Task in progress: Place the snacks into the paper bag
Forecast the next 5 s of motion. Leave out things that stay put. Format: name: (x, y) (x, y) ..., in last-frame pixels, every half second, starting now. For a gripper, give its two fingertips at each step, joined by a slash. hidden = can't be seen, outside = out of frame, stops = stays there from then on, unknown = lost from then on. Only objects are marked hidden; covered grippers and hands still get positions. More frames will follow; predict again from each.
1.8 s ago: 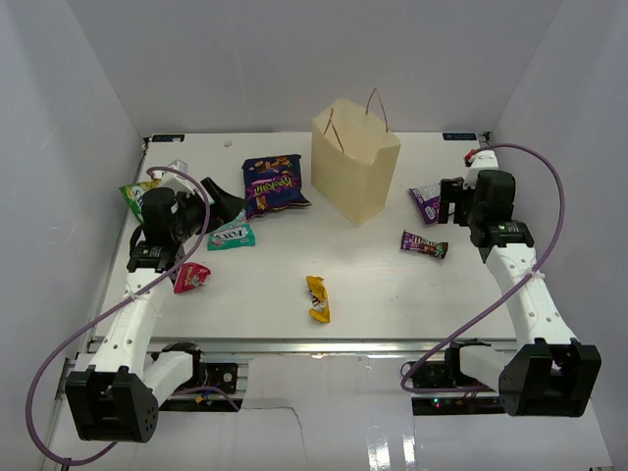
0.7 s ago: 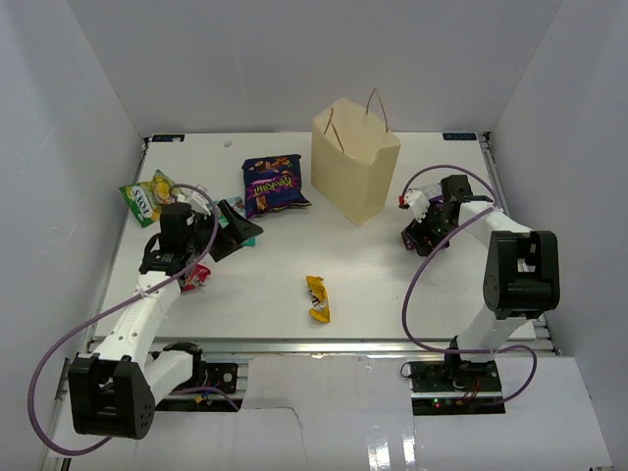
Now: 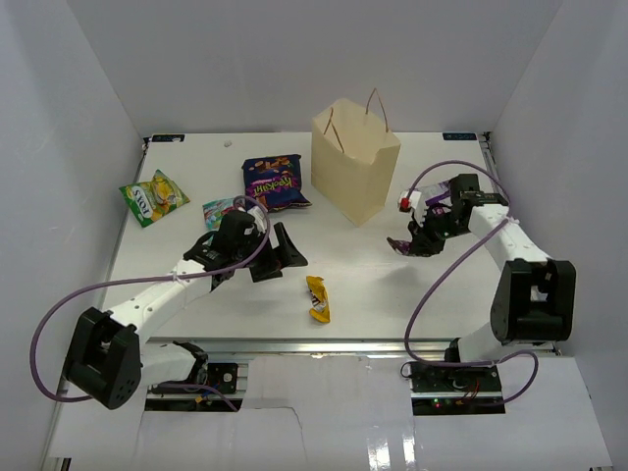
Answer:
dark purple candy bar: (409, 246) (371, 140) hidden hidden hidden hidden hidden hidden hidden hidden hidden
yellow candy packet: (318, 299) (318, 299) (318, 299) (318, 300) (327, 272) (349, 133) (355, 102) hidden hidden hidden hidden
purple and white snack pouch: (439, 201) (439, 201) (439, 201) (439, 201) (439, 201) (439, 201) (439, 201) (439, 201) (439, 201) (441, 197) (447, 179)
robot's left gripper: (283, 273)/(306, 262) (289, 281)/(314, 273) (296, 287)/(322, 280) (310, 295)/(329, 293) (322, 282)/(326, 283) (362, 107)/(366, 108) (349, 102)/(353, 103) (340, 98)/(368, 100) (275, 157)/(308, 159) (254, 245)/(282, 237) (257, 246)/(285, 237)
robot's right gripper: (409, 250)/(410, 248) (374, 134)/(375, 133) (349, 131)/(371, 120) (396, 179)/(415, 161) (413, 206)/(433, 190) (418, 216)/(438, 201) (419, 221)/(439, 206) (427, 217)/(451, 215) (437, 207)/(460, 223) (442, 202)/(456, 214) (448, 201)/(449, 202)

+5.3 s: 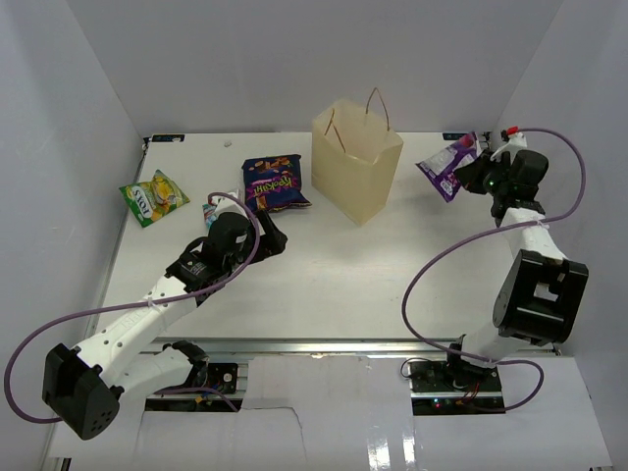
purple and white snack pouch: (450, 167) (403, 76) (361, 90) (350, 135) hidden hidden hidden hidden hidden hidden hidden
large dark blue snack bag: (274, 184) (274, 184) (274, 184) (274, 184) (274, 184) (274, 185) (274, 186) (278, 188) (275, 194) (279, 138) (303, 73)
robot's left gripper: (257, 245)/(285, 237) (257, 242)/(285, 234) (257, 243)/(283, 234) (266, 238)/(293, 229) (260, 190)/(284, 175) (233, 185)/(256, 173) (251, 198)/(267, 190) (264, 196)/(268, 193) (265, 181)/(268, 179) (259, 133)/(262, 131) (293, 42)/(296, 41)
robot's right gripper: (458, 171)/(459, 171) (414, 84)/(416, 83) (370, 97)/(371, 95) (357, 134)/(378, 116) (393, 152)/(418, 124) (400, 222)/(420, 202) (401, 227)/(420, 207) stops

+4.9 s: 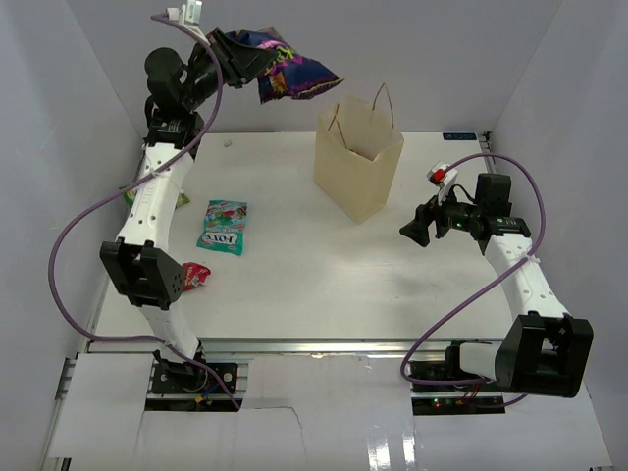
large dark blue snack bag: (286, 69) (344, 88) (345, 104) (360, 119) (365, 128) (363, 132) (369, 144) (371, 146) (371, 146) hidden hidden
robot's left gripper: (273, 53)/(276, 52) (334, 81)/(337, 79) (333, 88)/(337, 87) (353, 103)/(358, 103) (360, 116)/(365, 119) (362, 124)/(367, 128) (359, 109)/(378, 124) (345, 104)/(368, 118) (249, 172)/(277, 168) (232, 207)/(258, 198) (232, 219)/(258, 208)
robot's right gripper: (401, 229)/(418, 210) (401, 233)/(419, 214) (400, 236)/(417, 218) (400, 236)/(417, 218) (399, 236)/(417, 218) (399, 236)/(416, 218) (398, 237)/(415, 219) (398, 236)/(415, 217) (372, 163)/(393, 140) (360, 161)/(372, 148) (317, 185)/(322, 175)

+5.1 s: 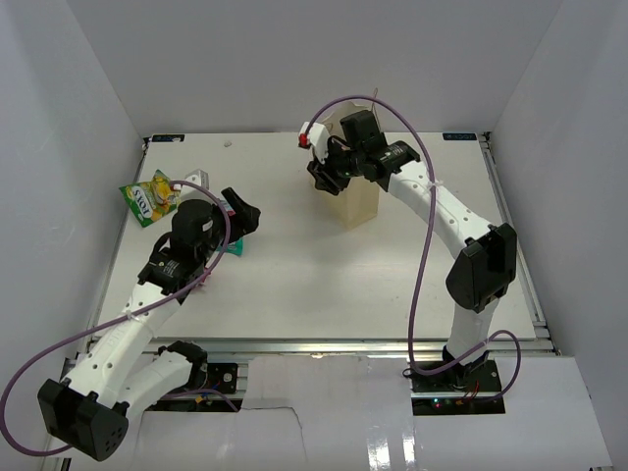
teal Fox's candy bag: (224, 228) (224, 228) (224, 228) (225, 227) (252, 221) (269, 234) (268, 222) (284, 188) (343, 94) (356, 107) (350, 148)
robot's left gripper: (232, 220)/(258, 209) (229, 235)/(254, 218) (220, 226)/(248, 215) (228, 222)/(238, 221) (257, 215)/(257, 215) (267, 232)/(267, 232) (268, 221)/(268, 221) (250, 211)/(264, 194) (215, 209)/(239, 194) (210, 234)/(236, 218) (204, 253)/(232, 234)
robot's right gripper: (317, 186)/(323, 174) (361, 162)/(378, 135) (381, 209)/(392, 177) (387, 237)/(398, 212) (355, 259)/(359, 234) (272, 254)/(292, 233) (267, 245)/(279, 237) (272, 237)/(276, 231) (333, 127)/(338, 119) (356, 131)/(362, 126) (348, 144)/(373, 117)

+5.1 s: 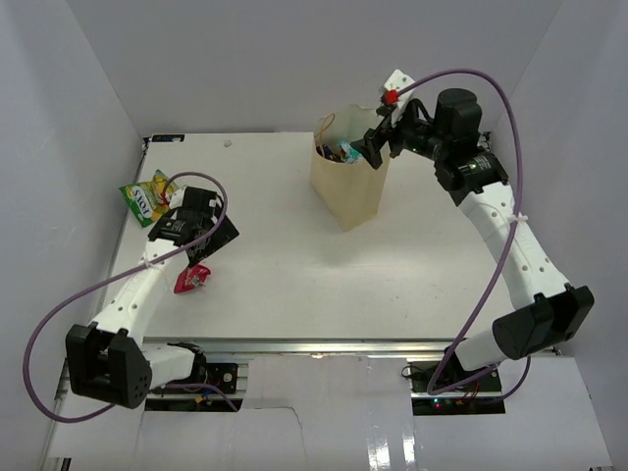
small red snack packet: (191, 278) (191, 277) (194, 273) (242, 239) (284, 227) (300, 249) (303, 255) (305, 241) (352, 119) (345, 135) (339, 155)
robot's left gripper: (202, 255)/(229, 237) (184, 279)/(211, 270) (198, 273)/(199, 273) (248, 231)/(248, 231) (286, 228)/(286, 228) (292, 254)/(292, 254) (294, 256)/(294, 256) (278, 221)/(287, 221) (216, 199)/(244, 190) (186, 193)/(214, 177) (156, 192)/(180, 178)
robot's right gripper: (352, 143)/(377, 111) (366, 219)/(381, 193) (366, 227)/(377, 196) (342, 268)/(339, 233) (313, 262)/(307, 226) (305, 253)/(296, 217) (301, 264)/(295, 249) (305, 254)/(304, 251) (359, 117)/(362, 115) (340, 148)/(366, 126) (375, 180)/(396, 150)

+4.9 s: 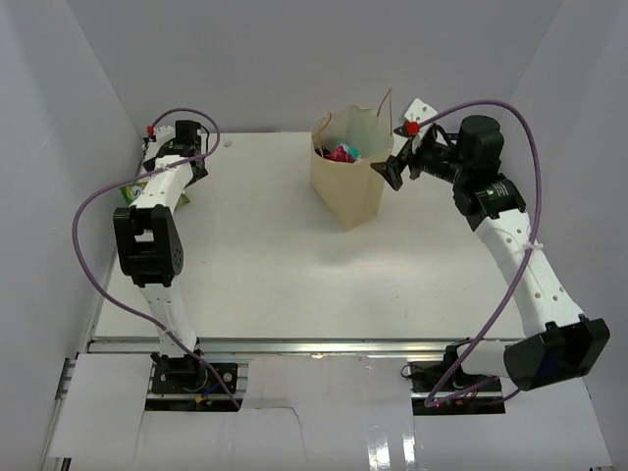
green and yellow Fox's candy bag: (153, 198) (149, 200) (157, 203) (159, 204) (159, 205) (170, 202) (204, 205) (283, 217) (286, 227) (294, 215) (341, 128)
robot's left gripper: (162, 193)/(187, 180) (152, 201)/(168, 192) (176, 209)/(176, 209) (186, 212)/(207, 200) (138, 211)/(151, 185) (156, 207)/(159, 197) (196, 206)/(196, 205) (277, 207)/(278, 206) (279, 221)/(279, 221) (270, 219)/(281, 214) (245, 188)/(267, 188)
robot's right gripper: (372, 163)/(394, 131) (383, 202)/(404, 174) (381, 210)/(399, 180) (378, 214)/(394, 182) (375, 217)/(391, 186) (375, 220)/(390, 190) (367, 248)/(369, 210) (309, 242)/(321, 218) (278, 234)/(298, 222) (287, 231)/(291, 226) (340, 134)/(342, 128)

